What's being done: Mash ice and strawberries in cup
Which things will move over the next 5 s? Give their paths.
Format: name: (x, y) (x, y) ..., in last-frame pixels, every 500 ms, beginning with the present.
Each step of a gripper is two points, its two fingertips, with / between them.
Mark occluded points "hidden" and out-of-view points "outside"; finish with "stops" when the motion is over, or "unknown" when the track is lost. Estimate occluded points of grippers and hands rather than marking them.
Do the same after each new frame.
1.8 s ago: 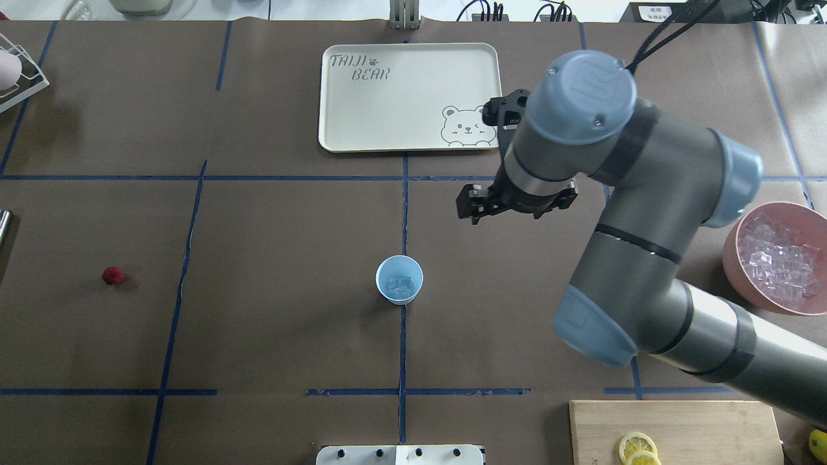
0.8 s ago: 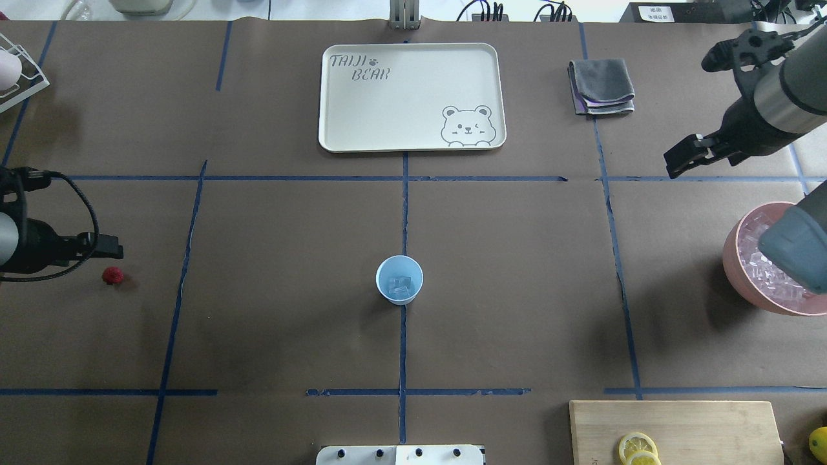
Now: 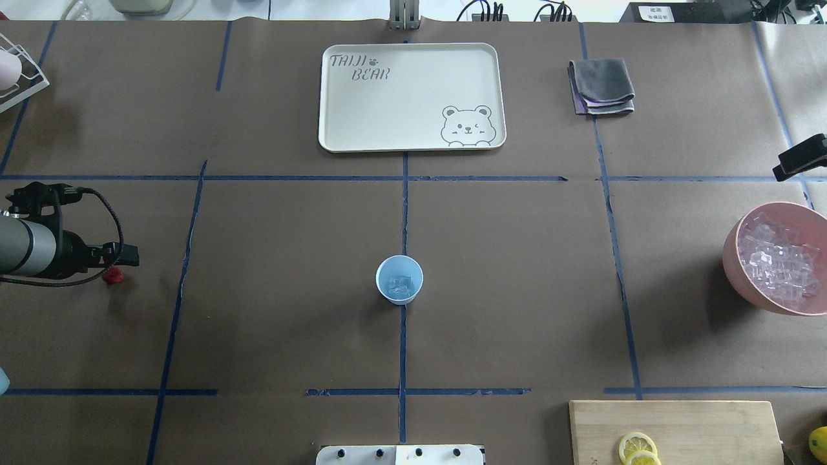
red strawberry: (114, 275) (114, 275) (114, 275) (114, 275) (110, 276) (116, 276) (171, 274) (284, 267) (365, 270) (397, 270) (399, 275)
robot's left gripper: (87, 265)/(135, 260) (87, 268)/(133, 262) (93, 270)/(134, 266) (98, 274)/(134, 270) (102, 276)/(121, 274) (103, 278)/(121, 276) (156, 259)/(178, 256) (274, 268)/(297, 262) (358, 271)/(379, 265) (387, 271)/(406, 266) (388, 275)/(408, 270)
robot's right gripper: (778, 175)/outside (785, 178)/outside (786, 179)/outside (785, 179)/outside (784, 178)/outside (792, 174)/outside (817, 180)/outside outside outside stops

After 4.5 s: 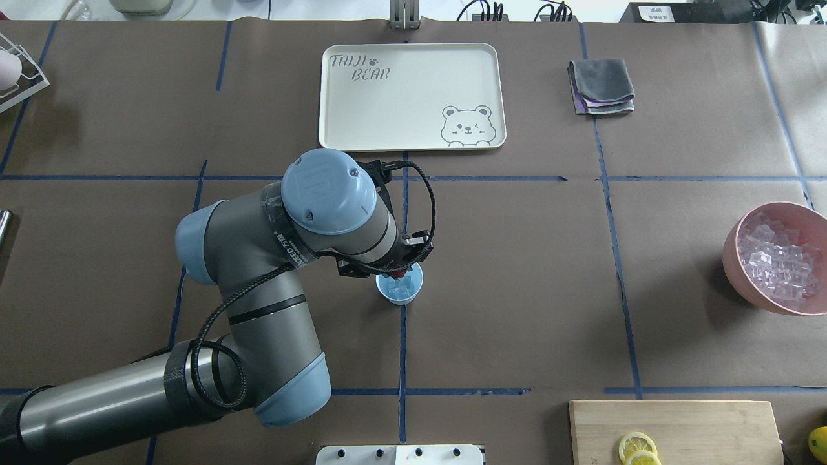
red strawberry: (397, 270) (399, 275) (398, 282) (404, 284) stops
robot's left gripper: (387, 271)/(406, 266) (388, 275)/(408, 270) (371, 273)/(421, 260) (333, 272)/(388, 264) (235, 239)/(294, 242) (141, 207)/(201, 215) (4, 186)/(65, 197) outside outside outside outside

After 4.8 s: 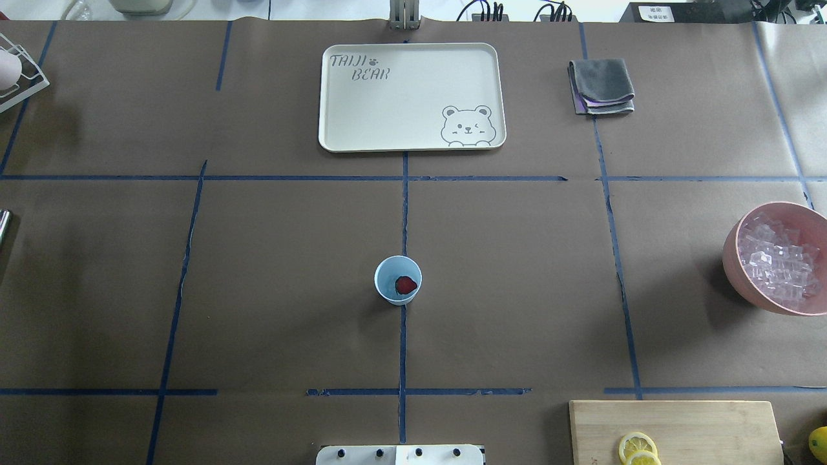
steel muddler with black tip: (3, 229) (3, 229) (3, 229) (3, 229) (3, 229) (3, 229) (3, 230) (3, 238) (10, 230) (26, 194) (51, 124)
robot's left gripper: outside outside/(11, 227) outside/(12, 234) outside/(12, 235) outside/(13, 237) outside/(14, 239) outside/(11, 240) outside/(9, 238) (18, 214)/(30, 214) (32, 163)/(45, 165) (49, 87)/(63, 91)

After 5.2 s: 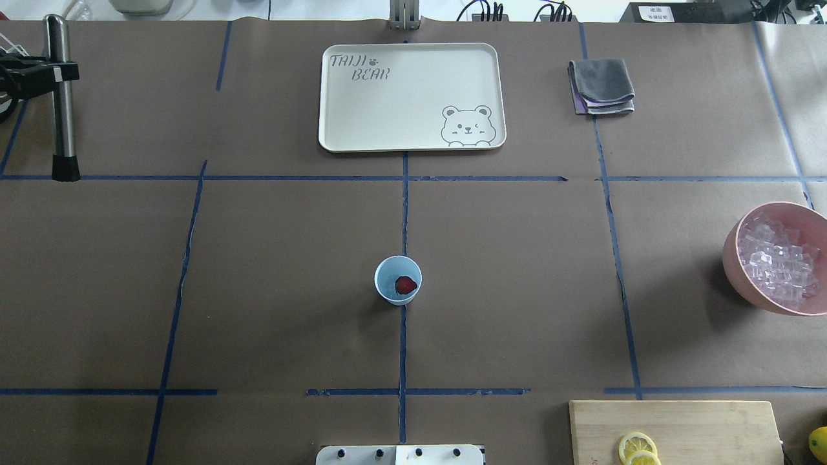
steel muddler with black tip: (61, 98) (111, 95) (221, 143) (303, 179) (345, 210) (377, 238) (391, 246) stops
robot's left gripper: (59, 65)/(74, 71) (94, 54)/(110, 61) (238, 124)/(252, 132) (299, 140)/(312, 150) (345, 175)/(359, 187) (380, 217)/(393, 229) (392, 219)/(404, 232) (392, 219)/(405, 230) (397, 214)/(410, 226) stops

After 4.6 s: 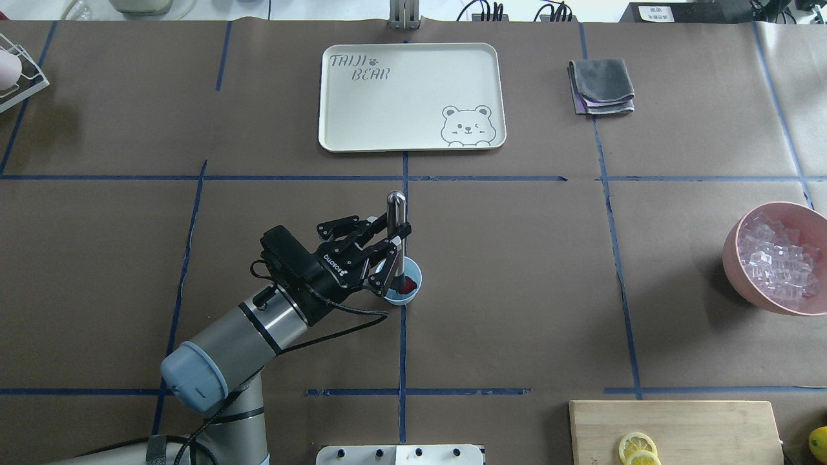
steel muddler with black tip: (398, 243) (397, 244) (396, 245) (395, 247) (404, 236) (383, 179) (314, 108) (200, 106) (106, 155) (53, 200) (24, 223)
robot's left gripper: (396, 214)/(409, 225) (397, 215)/(410, 225) (397, 219)/(410, 229) (398, 221)/(410, 232) (406, 209)/(419, 220) (390, 157)/(405, 168) (312, 67)/(326, 72) (192, 65)/(205, 67) (106, 129)/(119, 126) (54, 180)/(67, 177) (27, 203)/(41, 204)

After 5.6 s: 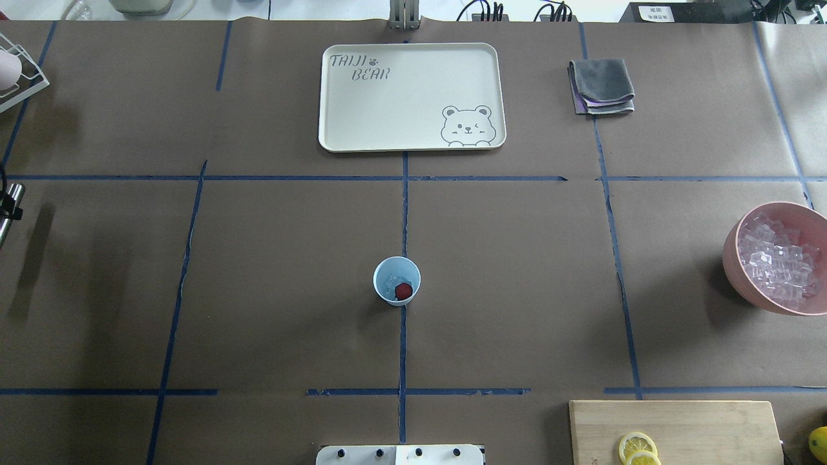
steel muddler with black tip: (5, 231) (1, 215) stops
robot's left gripper: (3, 214)/(17, 215) outside/(0, 226) outside outside/(5, 218) outside outside outside outside outside stops

